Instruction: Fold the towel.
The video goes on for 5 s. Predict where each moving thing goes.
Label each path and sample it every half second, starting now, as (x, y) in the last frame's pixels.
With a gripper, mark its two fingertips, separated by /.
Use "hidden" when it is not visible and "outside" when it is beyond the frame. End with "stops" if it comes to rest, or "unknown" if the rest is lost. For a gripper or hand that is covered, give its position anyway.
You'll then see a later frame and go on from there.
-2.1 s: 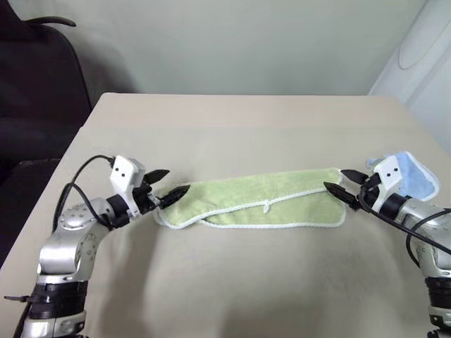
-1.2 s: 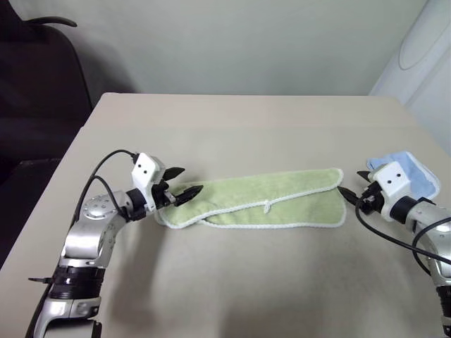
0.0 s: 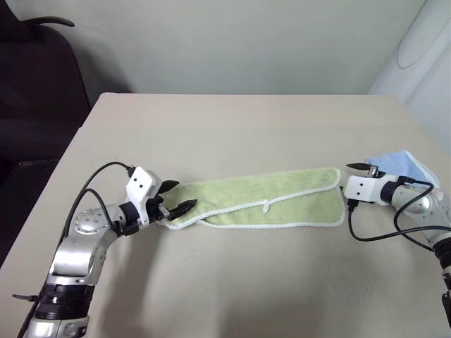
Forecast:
left gripper: (180, 182)/(197, 200) (180, 181)/(198, 199) (180, 181)/(198, 200) (182, 182)/(198, 202) (180, 190)/(187, 221) (189, 218)/(180, 253) (188, 214)/(182, 241) (186, 216)/(182, 238) (185, 218)/(182, 234) (180, 216)/(180, 223) (178, 217)/(179, 223)
right gripper: (346, 165)/(340, 187) (339, 160)/(335, 182) (336, 165)/(334, 180) (339, 176)/(340, 180) (338, 177)/(339, 182) (333, 180)/(333, 184) (332, 180)/(333, 184) (332, 179)/(332, 184) (331, 179)/(332, 183) stops

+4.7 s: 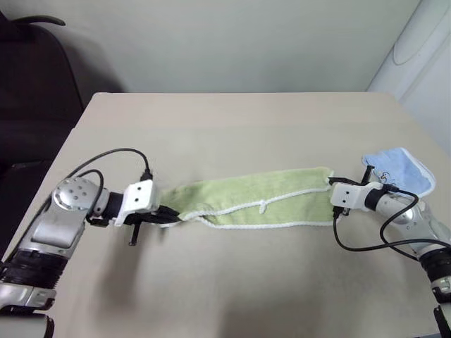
green towel with white trim: (251, 200) (250, 200) (249, 201) (248, 201) (248, 201) (248, 201) (247, 201) (242, 197) (251, 123) (260, 124) (248, 204)
left gripper: (180, 214)/(180, 220) (176, 218)/(178, 225) (172, 219)/(171, 230) (167, 220)/(164, 235) (171, 212)/(167, 230) (172, 206)/(172, 217) (170, 200)/(171, 206) (166, 164)/(168, 168) (155, 85)/(157, 90) (154, 90)/(155, 95) (162, 204)/(163, 208)
right gripper: (328, 178)/(329, 182) (328, 177)/(329, 182) (326, 177)/(327, 181) (324, 177)/(324, 181) (323, 179)/(323, 183) (323, 180)/(323, 184) (323, 180)/(323, 184) (336, 164)/(337, 168) (373, 103)/(373, 107) (390, 94)/(390, 98) (367, 197)/(367, 199)

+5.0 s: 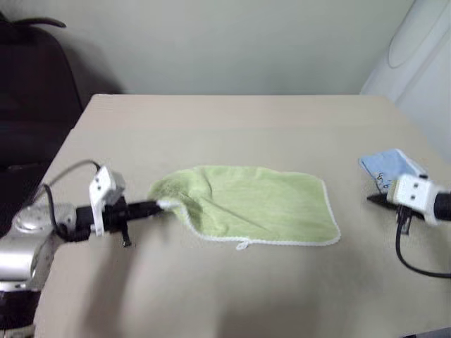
left gripper: (162, 204)/(163, 208) (166, 191)/(167, 196) (169, 189)/(170, 194) (170, 191)/(171, 195) (171, 191)/(172, 196) (171, 191)/(172, 196) (172, 191)/(174, 196) stops
right gripper: (367, 197)/(367, 199) (360, 200)/(358, 209) (348, 205)/(347, 231) (340, 210)/(341, 245) (339, 212)/(340, 247) (339, 212)/(340, 247) (331, 214)/(332, 248) (326, 216)/(329, 249) (327, 217)/(331, 251) (330, 225)/(334, 253) (334, 237)/(336, 251)

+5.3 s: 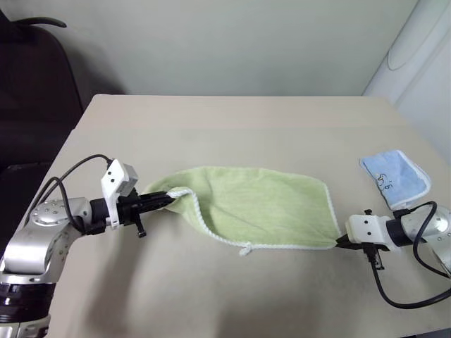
green towel with white trim: (250, 208) (254, 167) (255, 121) (251, 142) (248, 157) (256, 132) (266, 176) (268, 204) (263, 192) (254, 150) (248, 99)
left gripper: (174, 194)/(175, 199) (167, 131)/(168, 135) (156, 70)/(158, 75) (151, 102)/(153, 107) (152, 123)/(153, 128) (159, 102)/(161, 107) (163, 147)/(164, 152) (165, 174)/(167, 179) (168, 167)/(169, 172) (158, 125)/(160, 130) (140, 66)/(142, 71)
right gripper: (336, 241)/(335, 246) (353, 176)/(353, 180) (378, 117)/(377, 121) (380, 149)/(379, 154) (374, 160)/(373, 165) (377, 117)/(376, 121) (374, 169)/(374, 175) (370, 198)/(370, 204) (366, 182)/(365, 187) (375, 130)/(374, 135) (390, 72)/(389, 77)

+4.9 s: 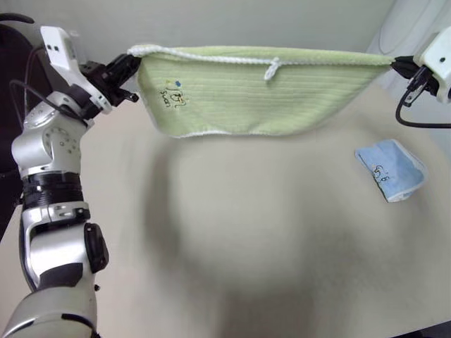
green towel with white trim: (248, 89) (249, 137) (251, 185) (247, 149) (242, 102) (248, 131) (253, 176) (252, 185) (248, 180) (245, 175) (245, 175)
left gripper: (139, 55)/(141, 60) (144, 112)/(146, 117) (149, 169)/(151, 174) (141, 122)/(143, 127) (130, 63)/(133, 68) (140, 105)/(142, 110) (147, 168)/(148, 173) (148, 190)/(152, 196) (151, 177)/(162, 185) (154, 164)/(171, 175) (137, 146)/(161, 158)
right gripper: (393, 60)/(391, 65) (382, 120)/(380, 125) (371, 181)/(369, 185) (378, 133)/(376, 138) (388, 72)/(386, 77) (377, 118)/(375, 123) (372, 182)/(371, 187) (368, 198)/(364, 203) (359, 180)/(352, 187) (350, 162)/(339, 170) (366, 167)/(346, 169)

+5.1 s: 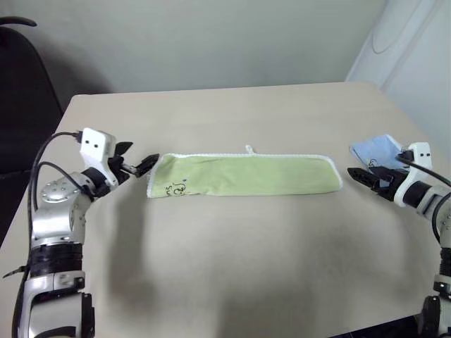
green towel with white trim: (245, 175) (245, 175) (248, 175) (252, 175) (254, 175) (246, 176) (243, 177) (243, 177) (244, 177) (247, 180) (251, 182)
left gripper: (133, 143)/(159, 154) (172, 156)/(192, 173) (177, 157)/(197, 174) (179, 159)/(199, 177) (182, 161)/(202, 179) (187, 161)/(207, 179) (187, 168)/(207, 184) (187, 181)/(200, 190) (192, 194)/(196, 194) (199, 184)/(204, 185) (204, 173)/(210, 174)
right gripper: (369, 168)/(347, 169) (331, 182)/(326, 182) (334, 180)/(328, 180) (340, 179)/(333, 178) (337, 177)/(331, 178) (305, 176)/(299, 182) (287, 174)/(278, 184) (290, 173)/(281, 181) (294, 176)/(292, 177) (290, 174)/(288, 175) (291, 173)/(288, 175)

